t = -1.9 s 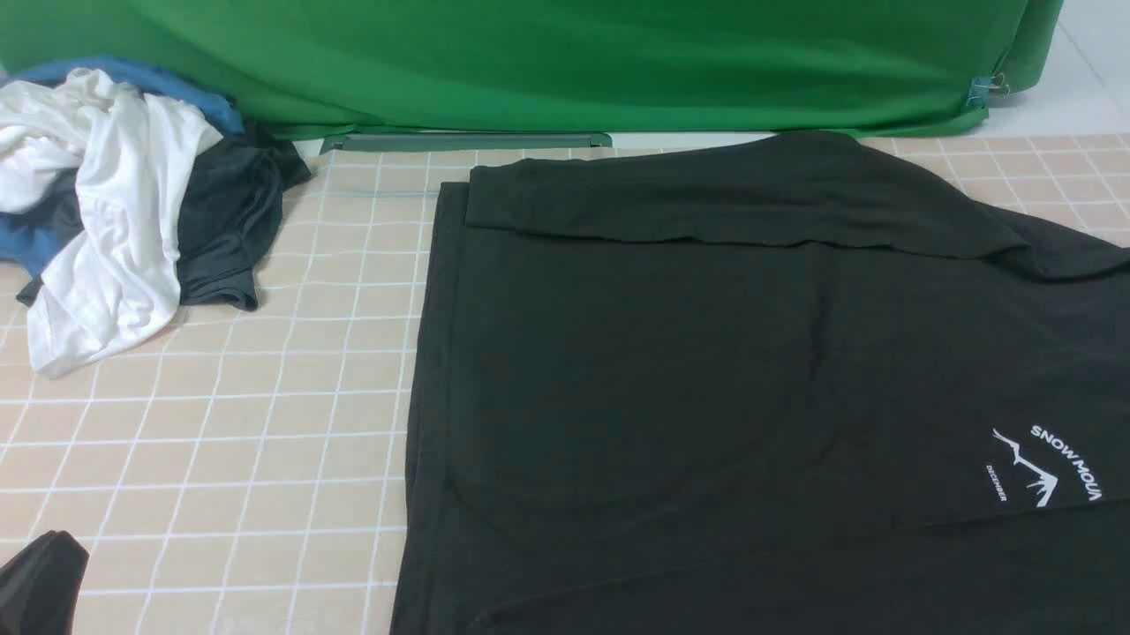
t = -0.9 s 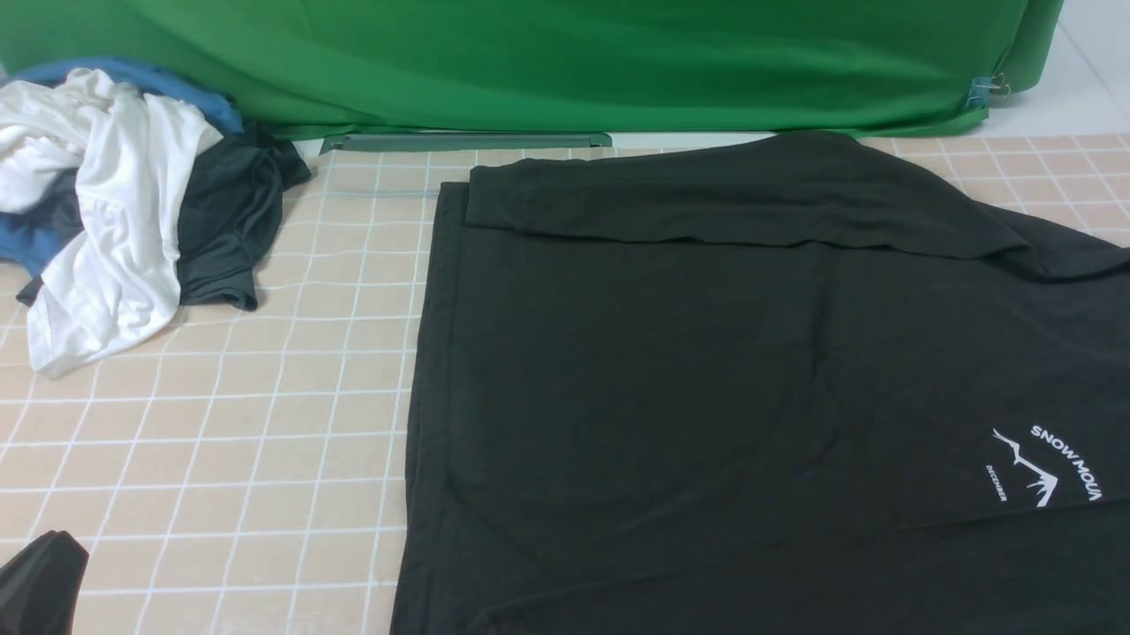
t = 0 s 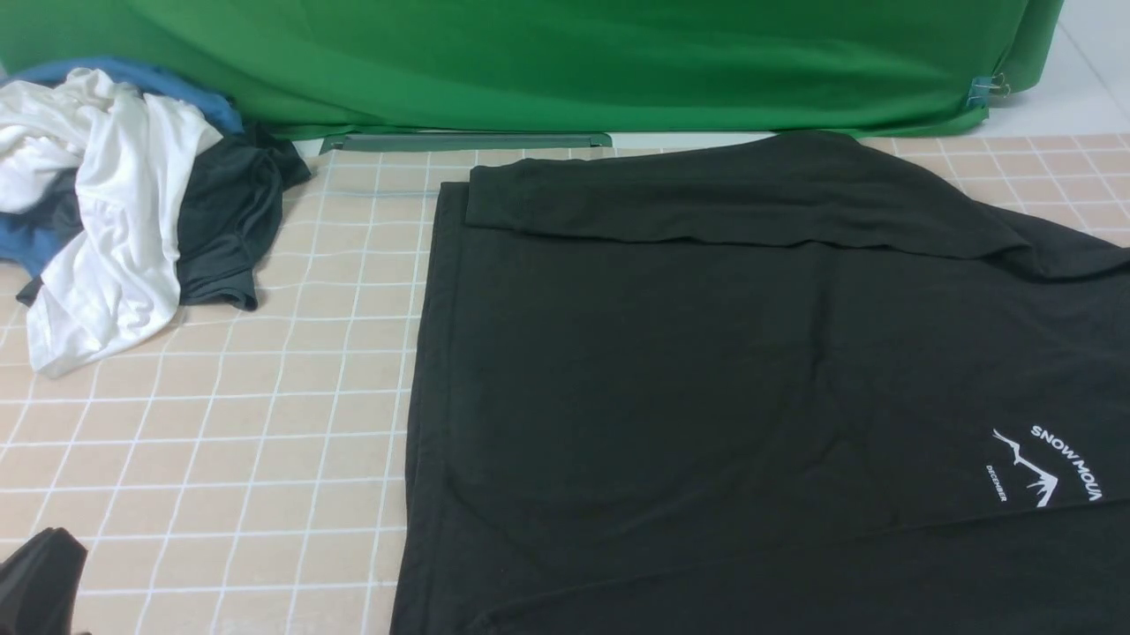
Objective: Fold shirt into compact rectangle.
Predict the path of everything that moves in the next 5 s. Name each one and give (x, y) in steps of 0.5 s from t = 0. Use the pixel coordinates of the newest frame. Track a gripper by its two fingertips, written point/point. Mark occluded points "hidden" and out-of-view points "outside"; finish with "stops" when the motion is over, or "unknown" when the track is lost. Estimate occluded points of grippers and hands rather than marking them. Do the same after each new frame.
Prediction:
robot's left gripper: (50, 552)/(54, 552) (143, 534)/(142, 532) (125, 397)/(126, 395) (349, 608)/(352, 607) (461, 584)/(476, 581) outside outside outside outside (461, 592)/(464, 592) (422, 301)/(425, 300)

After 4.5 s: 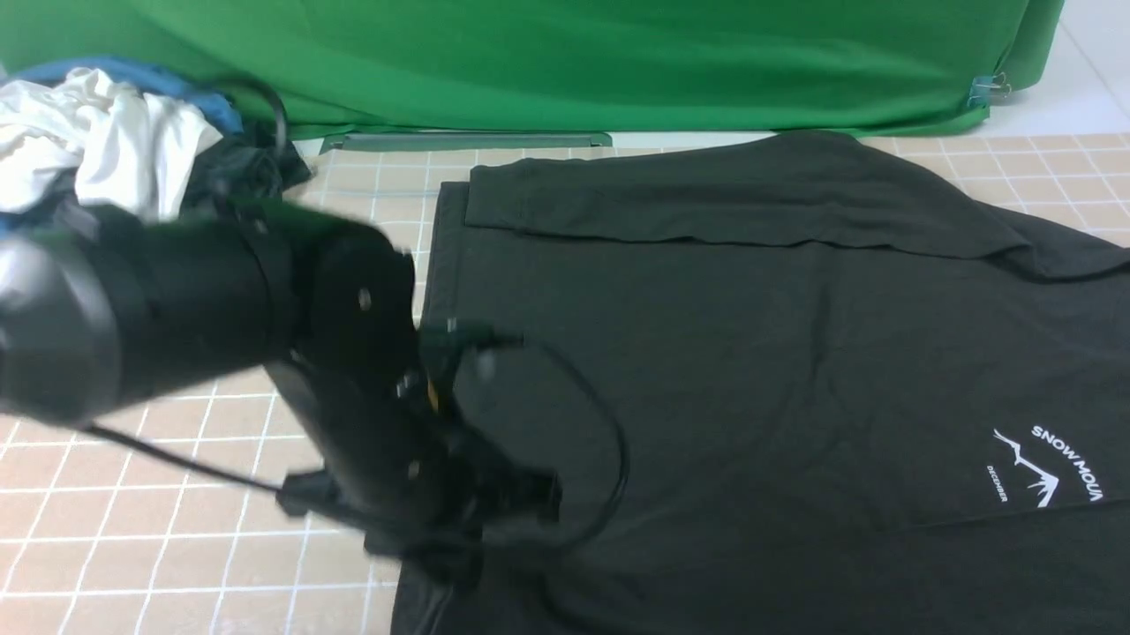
robot's left gripper: (461, 592)/(464, 592) (422, 301)/(425, 300) (444, 308)/(446, 307) (404, 236)/(441, 220) (475, 206)/(509, 182) (480, 223)/(502, 209) (451, 205)/(483, 193) (465, 200)/(512, 190) (472, 186)/(510, 179) (474, 196)/(508, 191) (515, 119)/(518, 118)

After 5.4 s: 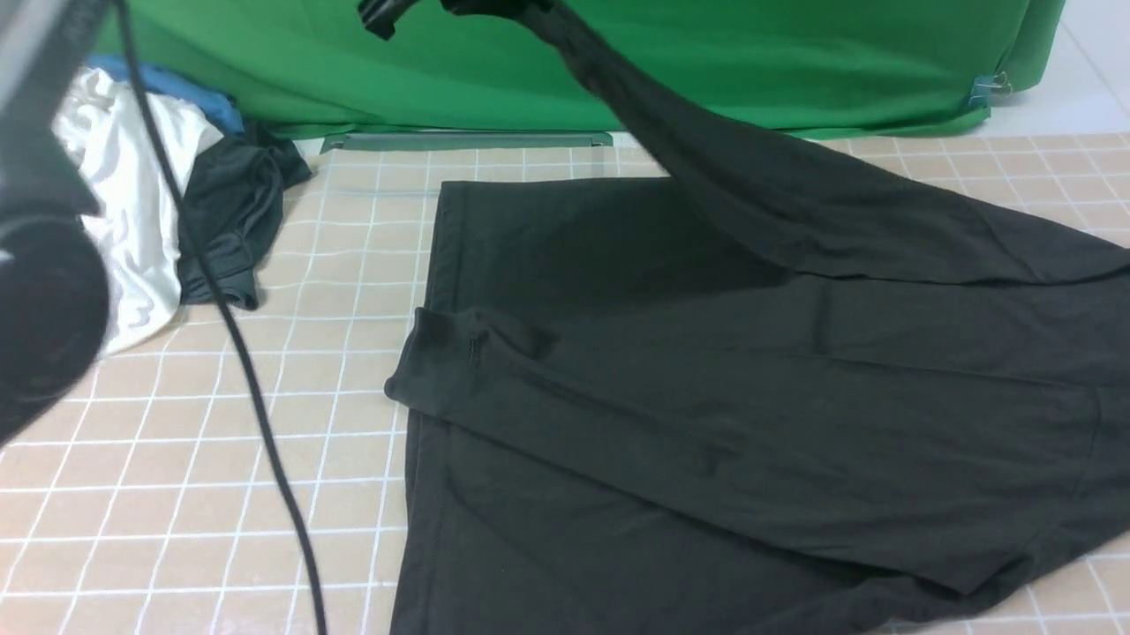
dark long-sleeve shirt: (766, 393) (766, 402) (766, 406) (766, 406) (766, 406) (766, 406) (766, 406) (766, 406) (756, 415) stops
robot's left gripper: (537, 8)/(540, 5) (465, 243)/(469, 241) (484, 218)/(488, 215) (448, 415)/(454, 413) (403, 441)/(461, 425) outside outside outside (339, 617)/(344, 616) (353, 602)/(358, 601) (360, 594)/(364, 594)
robot's right gripper: outside outside outside outside outside outside outside (1082, 592)/(1114, 581) outside/(1029, 630) outside/(952, 588) (899, 597)/(907, 578)

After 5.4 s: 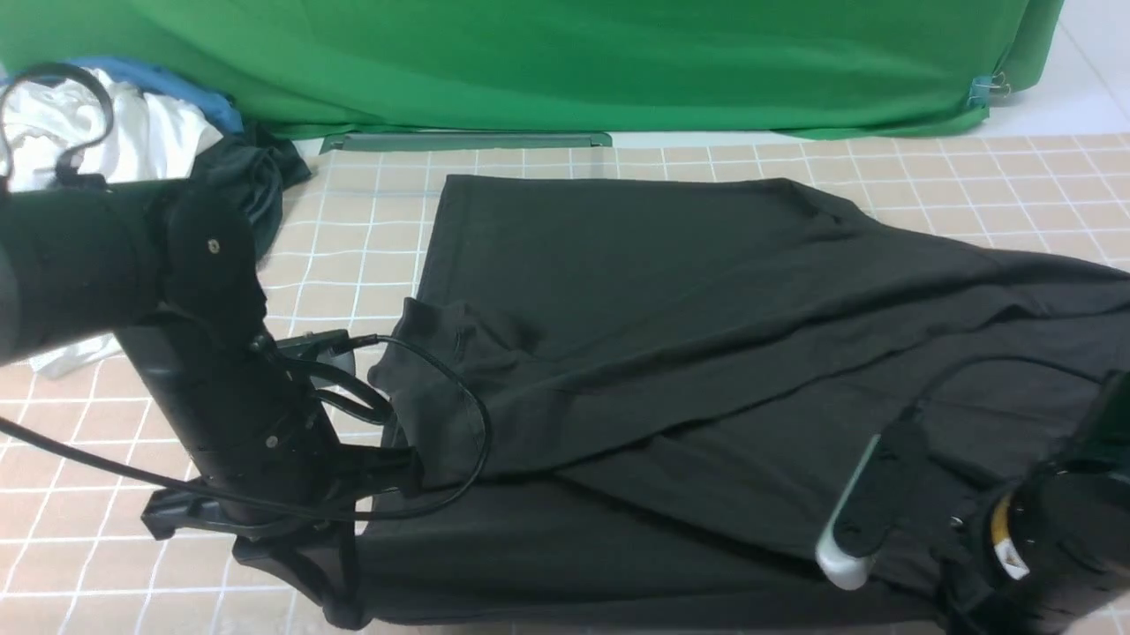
dark long-sleeve shirt: (750, 418) (749, 397) (753, 341) (759, 298) (759, 296) stops
robot's left gripper: (336, 588)/(341, 587) (357, 477)/(362, 476) (451, 248)/(455, 246) (465, 200)/(468, 198) (424, 138)/(460, 109) (460, 129)/(464, 127) (466, 153)/(468, 153) (488, 185)/(489, 184) (500, 190)/(502, 190) (405, 138)/(407, 137) (396, 286)/(407, 281)
robot's right gripper: (956, 621)/(962, 609) (987, 579)/(996, 570) (905, 292)/(914, 287) (845, 221)/(853, 217) (831, 163)/(877, 145) (784, 254)/(787, 254) (754, 181)/(757, 181) (830, 95)/(833, 95) (843, 90)/(846, 90) (1035, 151)/(1038, 151) (1126, 270)/(1128, 271)

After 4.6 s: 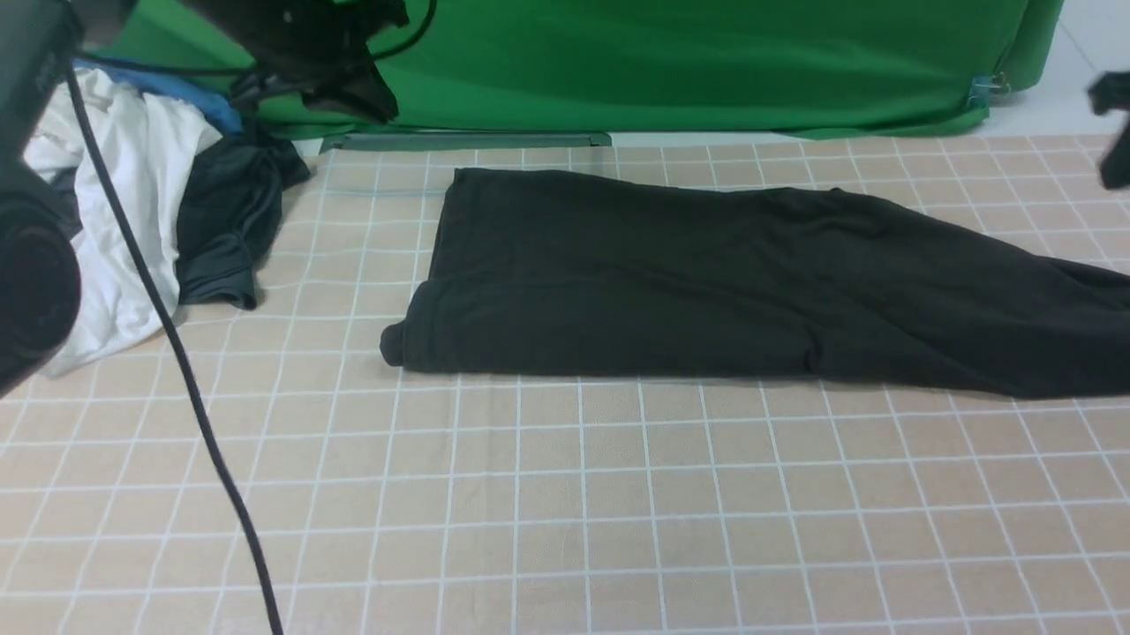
dark long-sleeve shirt: (752, 291) (752, 291) (756, 291) (759, 291) (759, 292) (759, 303) (757, 369) (747, 485) (741, 509) (736, 511) (740, 493)
robot's left gripper: (389, 112)/(390, 111) (405, 301)/(430, 290) (394, 353)/(463, 328) (445, 344)/(458, 338) (445, 344)/(458, 338) (445, 349)/(458, 344) (480, 498)/(496, 495) (384, 628)/(402, 628) (382, 628)/(416, 627) (342, 475)/(421, 478) (237, 321)/(239, 320)
robot's right gripper: (1092, 178)/(1095, 178) (1126, 268)/(1128, 269) (1106, 266)/(1110, 266) outside outside outside outside outside outside outside (1051, 320)/(1059, 321)

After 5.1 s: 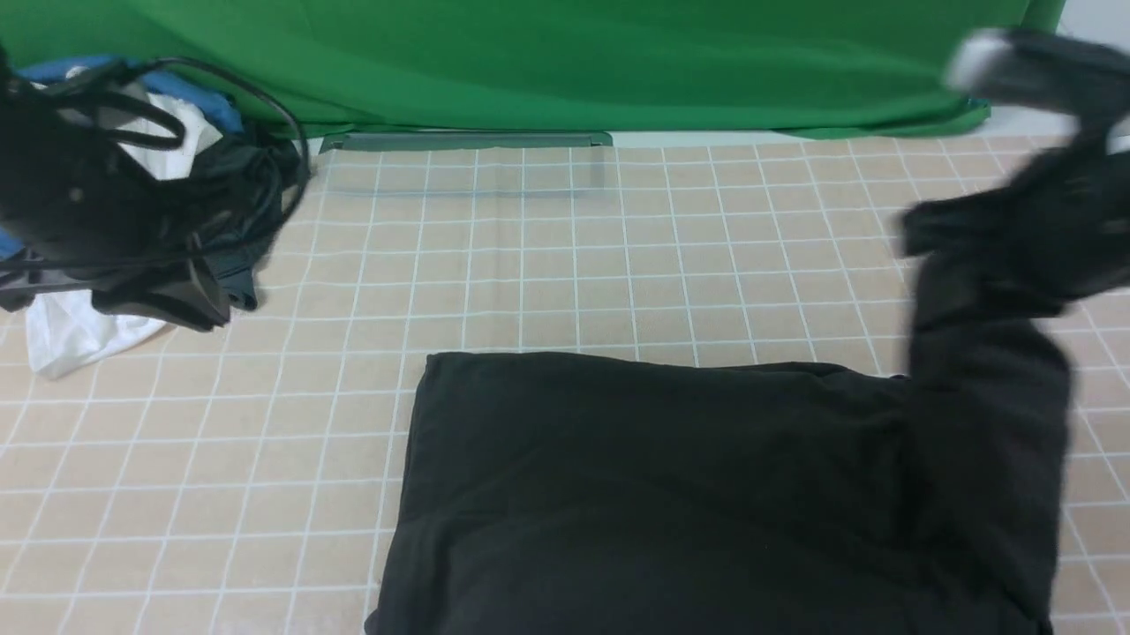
dark long-sleeve shirt: (742, 489) (650, 490) (643, 501) (643, 501) (643, 501) (643, 501) (643, 501) (646, 483) stops
robot's left gripper: (216, 312)/(218, 311) (208, 296)/(210, 295) (208, 281)/(210, 280) (228, 287)/(230, 286) (304, 310)/(311, 307) (384, 370)/(441, 347) (428, 377)/(434, 375) (459, 335)/(460, 335) (403, 371)/(405, 371) (395, 436)/(439, 420) (410, 431)/(452, 414)
robot's right gripper: (920, 310)/(928, 312) (502, 423)/(511, 422) (411, 465)/(479, 457) (701, 305)/(706, 303) (877, 412)/(885, 408) (828, 433)/(897, 423) (805, 446)/(854, 442) (801, 398)/(816, 397) (804, 372)/(819, 371) stops

